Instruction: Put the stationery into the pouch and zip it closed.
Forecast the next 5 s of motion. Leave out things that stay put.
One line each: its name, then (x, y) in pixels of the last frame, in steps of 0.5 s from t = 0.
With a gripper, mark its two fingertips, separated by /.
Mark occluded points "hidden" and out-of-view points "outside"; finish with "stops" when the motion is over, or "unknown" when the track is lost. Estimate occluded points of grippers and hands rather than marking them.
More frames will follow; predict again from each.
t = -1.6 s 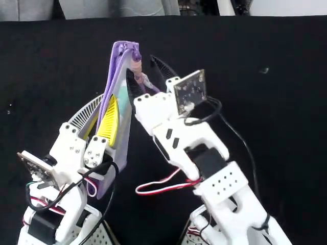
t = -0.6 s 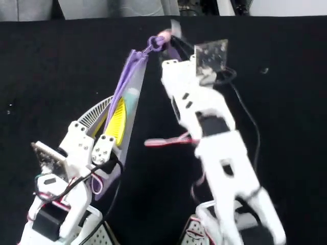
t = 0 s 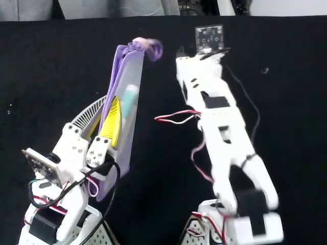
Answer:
clear pouch with purple zipper: (117, 122) (120, 123) (124, 124) (128, 125) (132, 129) (135, 132) (135, 132) (133, 130) (132, 130) (133, 132) (136, 135)
green and white glue stick: (127, 105) (131, 107) (135, 108) (139, 110) (146, 113) (150, 117) (150, 117) (147, 115) (147, 115) (149, 118) (152, 123)
left gripper: (111, 94)/(116, 96) (119, 99)/(123, 102) (126, 104)/(131, 107) (133, 109)/(138, 113) (136, 110)/(141, 114) (138, 112)/(143, 115) (138, 112)/(143, 115) (138, 111)/(142, 115) (138, 112)/(142, 116) (140, 114)/(145, 118) (143, 115)/(147, 119)
right gripper: (181, 47)/(187, 46) (176, 51)/(185, 46) (170, 55)/(184, 46) (165, 60)/(182, 46) (174, 50)/(180, 45) (192, 52)/(197, 51) (180, 71)/(198, 59) (173, 59)/(194, 45) (179, 47)/(189, 40) (198, 48)/(204, 45) (215, 55)/(220, 53)

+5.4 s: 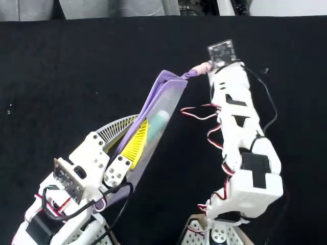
clear pouch with purple zipper: (141, 138) (141, 137) (142, 134) (151, 128) (166, 127) (173, 139) stops
green and white glue stick: (155, 128) (153, 128) (154, 124) (156, 114) (163, 105) (172, 110) (169, 109) stops
orange-capped marker: hidden hidden hidden hidden (151, 135) (166, 143) stops
pale yellow pen: hidden hidden hidden hidden (147, 138) (159, 144) stops
left gripper: (143, 114)/(147, 118) (141, 112)/(145, 116) (143, 112)/(147, 116) (147, 111)/(155, 116) (140, 106)/(158, 115) (109, 92)/(125, 97) (71, 98)/(75, 98) (48, 124)/(52, 124) (51, 146)/(55, 147) (57, 156)/(61, 156) (57, 156)/(61, 156)
right gripper: (215, 65)/(220, 63) (213, 67)/(218, 65) (210, 74)/(216, 72) (200, 81)/(209, 76) (194, 84)/(213, 72) (202, 69)/(228, 54) (241, 86)/(258, 81) (242, 110)/(247, 110) (244, 142)/(249, 143) (259, 161)/(264, 163) (256, 166)/(261, 168)

